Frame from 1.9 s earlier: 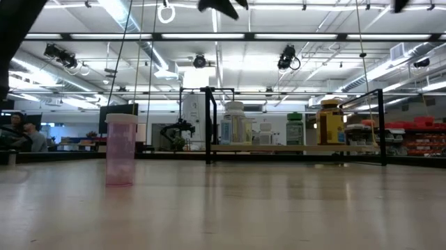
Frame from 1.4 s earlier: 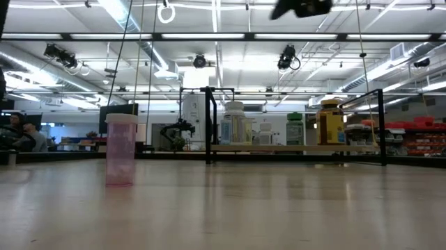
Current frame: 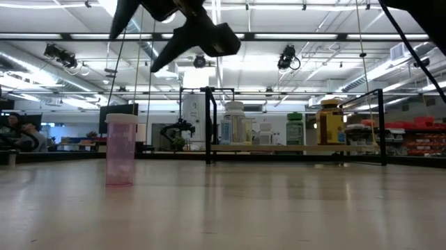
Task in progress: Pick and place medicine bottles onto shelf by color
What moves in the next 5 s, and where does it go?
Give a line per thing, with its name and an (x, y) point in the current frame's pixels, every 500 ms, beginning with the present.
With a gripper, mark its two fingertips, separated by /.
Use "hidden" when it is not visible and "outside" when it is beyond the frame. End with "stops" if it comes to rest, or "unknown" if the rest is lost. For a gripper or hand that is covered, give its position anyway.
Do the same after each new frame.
pink pill bottle with white cap: (121, 150) (121, 150) (121, 150) (121, 150) (121, 150) (121, 150) (121, 150) (122, 150) (129, 137) (152, 72) hidden
robot's left gripper: outside outside outside (80, 20)/outside (102, 79)/(88, 53) (106, 131)/(80, 112) (129, 165)/(117, 156) (136, 180)/(133, 175) (138, 176)/(136, 173) (168, 95)/(164, 80) outside
robot's right gripper: (119, 40)/(157, 71) (119, 50)/(160, 79) (135, 53)/(181, 79) outside/(286, 11) outside outside outside outside outside outside outside

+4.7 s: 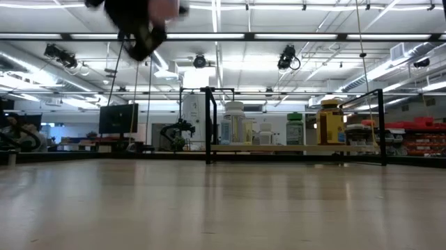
robot's left gripper: (183, 12)/outside outside outside stops

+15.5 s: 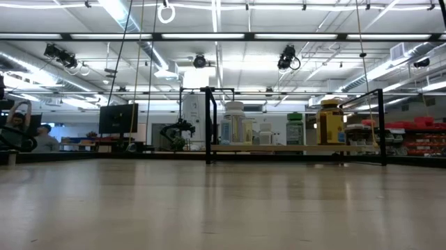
pink pill bottle with white cap: hidden hidden hidden hidden hidden hidden hidden (269, 36) (291, 77) (292, 103) (288, 111)
robot's right gripper: outside outside outside outside outside outside outside (279, 36)/(288, 41) (295, 74)/(303, 76) (291, 102)/(299, 104) (279, 110)/(287, 112)

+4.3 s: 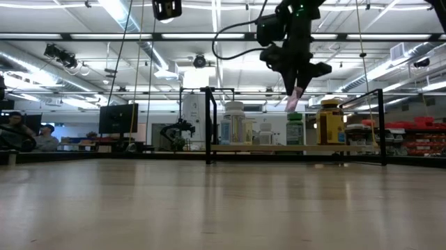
pink pill bottle with white cap: (294, 99) (289, 108) (285, 117) (290, 116) (308, 112) (334, 114) (341, 117) (342, 117) (344, 118) (349, 122) (350, 126)
robot's right gripper: (290, 95)/(298, 98) (289, 111)/(297, 112) (278, 116)/(286, 116) (280, 116)/(288, 117) (298, 108)/(305, 109) (330, 110)/(336, 110) (341, 114)/(341, 114) (336, 115)/(334, 116) (339, 112)/(338, 113) (347, 118)/(347, 119) (352, 123)/(351, 123)

